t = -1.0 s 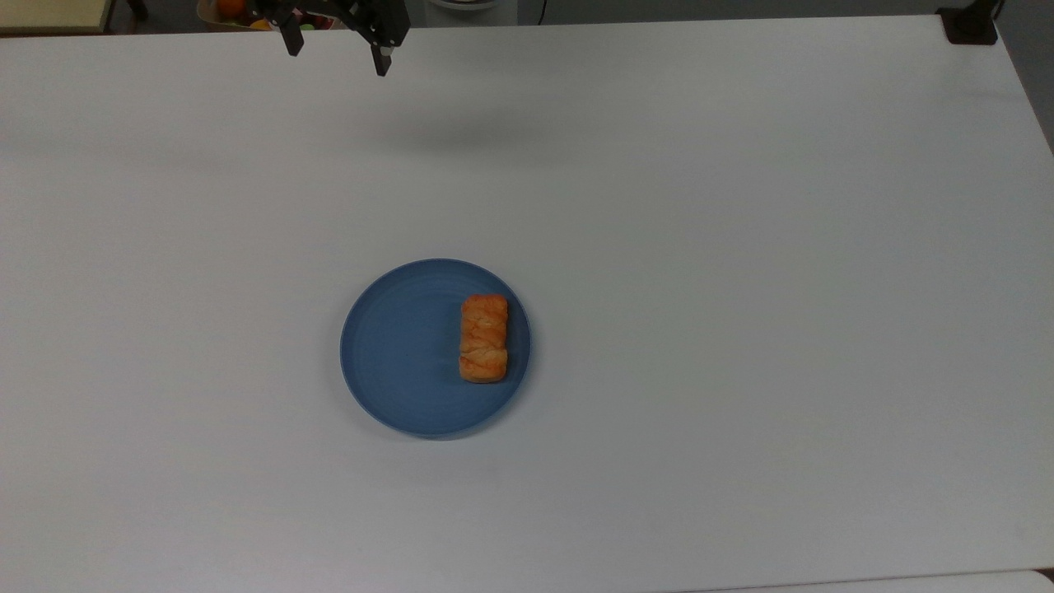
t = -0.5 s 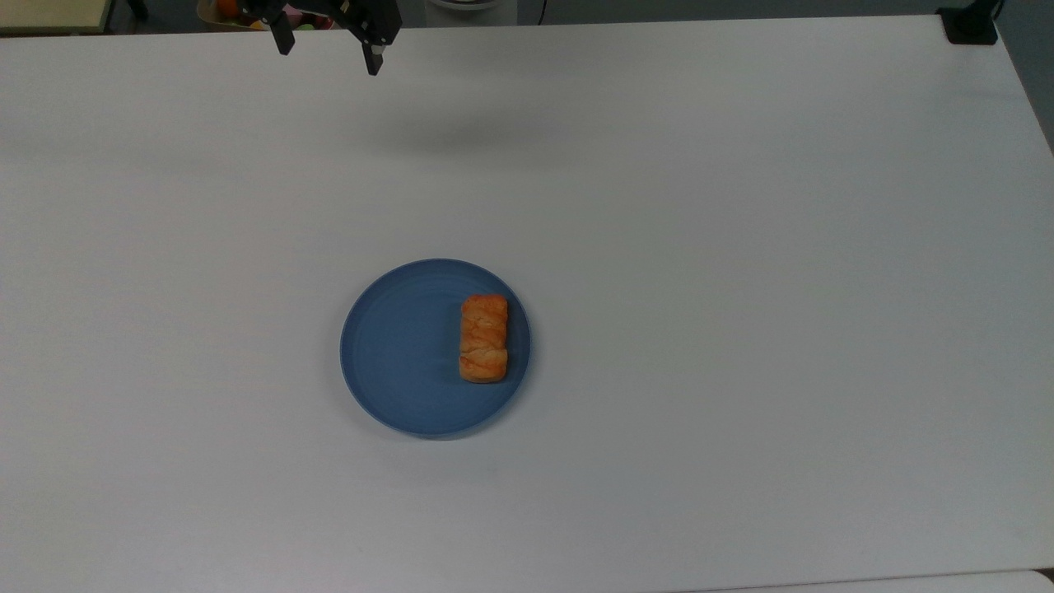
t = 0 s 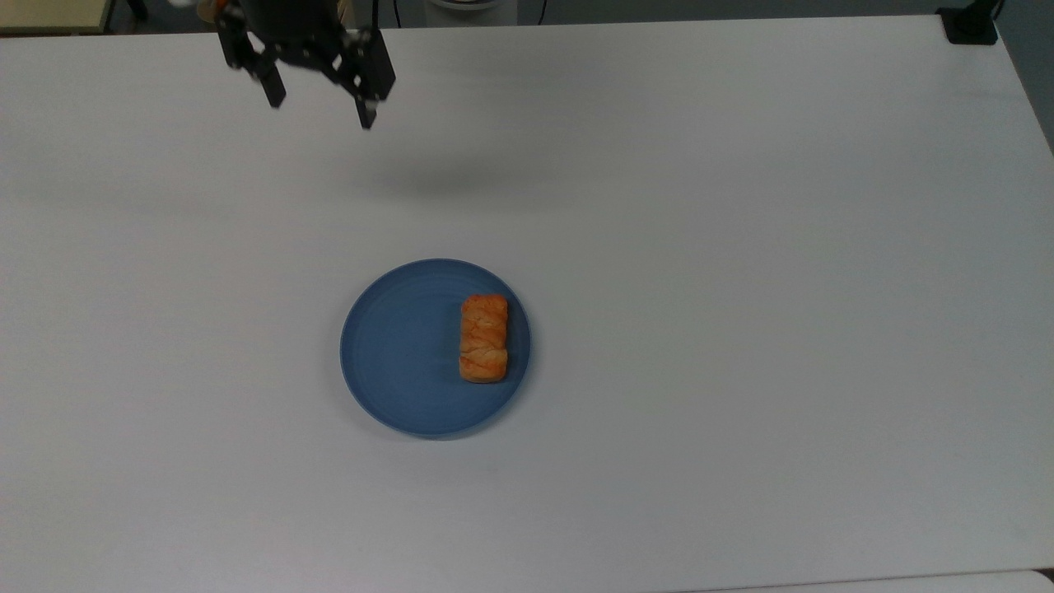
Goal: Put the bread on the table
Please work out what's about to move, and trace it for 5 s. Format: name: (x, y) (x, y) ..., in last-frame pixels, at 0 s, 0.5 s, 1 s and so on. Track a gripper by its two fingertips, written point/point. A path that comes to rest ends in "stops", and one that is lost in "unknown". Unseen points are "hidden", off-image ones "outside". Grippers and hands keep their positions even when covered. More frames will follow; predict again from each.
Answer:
golden bread loaf: (484, 338) (484, 338) (484, 338) (481, 339) (474, 343) (436, 284) (486, 180) (643, 100) (743, 77) (751, 134) (738, 166)
gripper: (284, 104)/(366, 123) (358, 239)/(435, 254) (439, 323)/(511, 337) (457, 335)/(504, 343) (469, 342)/(483, 344) (421, 301)/(430, 303) (444, 159)/(454, 160) (653, 96)/(664, 95) (746, 74)/(756, 72) (752, 136)/(760, 134) (739, 168)/(750, 168)

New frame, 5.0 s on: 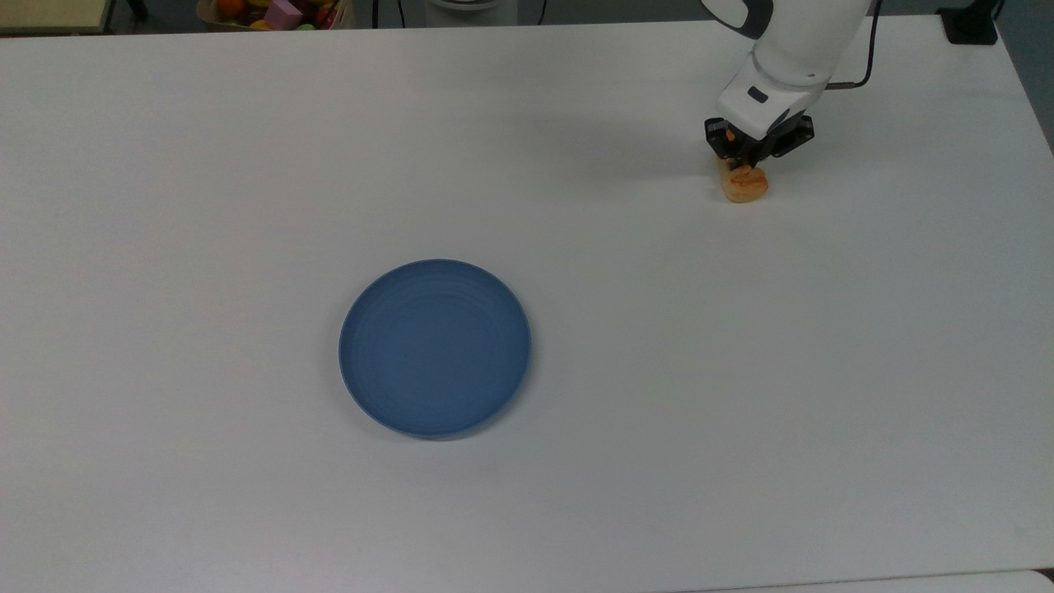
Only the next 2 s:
golden bread loaf: (738, 166) (757, 166) stops
gripper: (739, 168)/(751, 168) (722, 163)/(775, 165) (714, 151)/(782, 155) (639, 81)/(721, 91) (386, 49)/(474, 63)

